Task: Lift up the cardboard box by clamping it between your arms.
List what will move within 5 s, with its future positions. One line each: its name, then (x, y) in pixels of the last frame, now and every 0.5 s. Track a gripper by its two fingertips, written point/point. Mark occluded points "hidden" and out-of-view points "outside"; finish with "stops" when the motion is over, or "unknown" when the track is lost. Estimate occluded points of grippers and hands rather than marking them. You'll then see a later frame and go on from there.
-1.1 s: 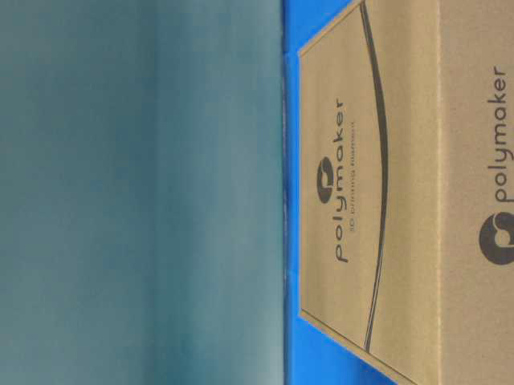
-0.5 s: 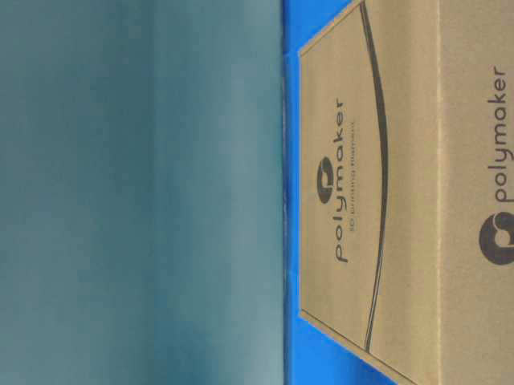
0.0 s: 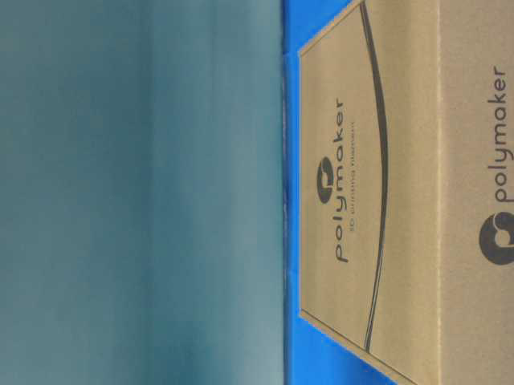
brown Polymaker cardboard box: (416, 188) (416, 188) (416, 188) (416, 188) (416, 188) (415, 188) (391, 191) (282, 192) (143, 187) (5, 183) (10, 182)
left gripper: outside outside outside outside (372, 370)/(406, 383) (375, 353)/(407, 374) (348, 355)/(376, 377) (259, 361)/(275, 383) outside outside outside
right gripper: outside outside outside outside outside (378, 27)/(402, 5) (353, 27)/(375, 6) (271, 22)/(286, 0) outside outside outside

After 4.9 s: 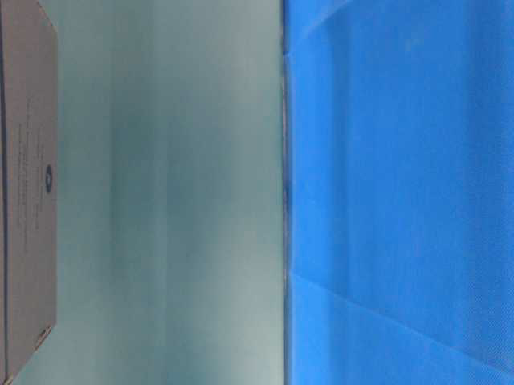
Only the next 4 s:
brown Polymaker cardboard box: (4, 183) (32, 178) (192, 180) (337, 183) (393, 189) (416, 190) stops
left gripper: outside outside (162, 345)/(167, 371) (286, 345)/(307, 369) (342, 353)/(370, 375) (373, 355)/(403, 375) (381, 359)/(411, 374) outside outside
right gripper: outside outside (178, 12)/(183, 0) (287, 17)/(304, 0) (353, 23)/(376, 1) (382, 21)/(406, 1) (388, 16)/(412, 0) outside outside

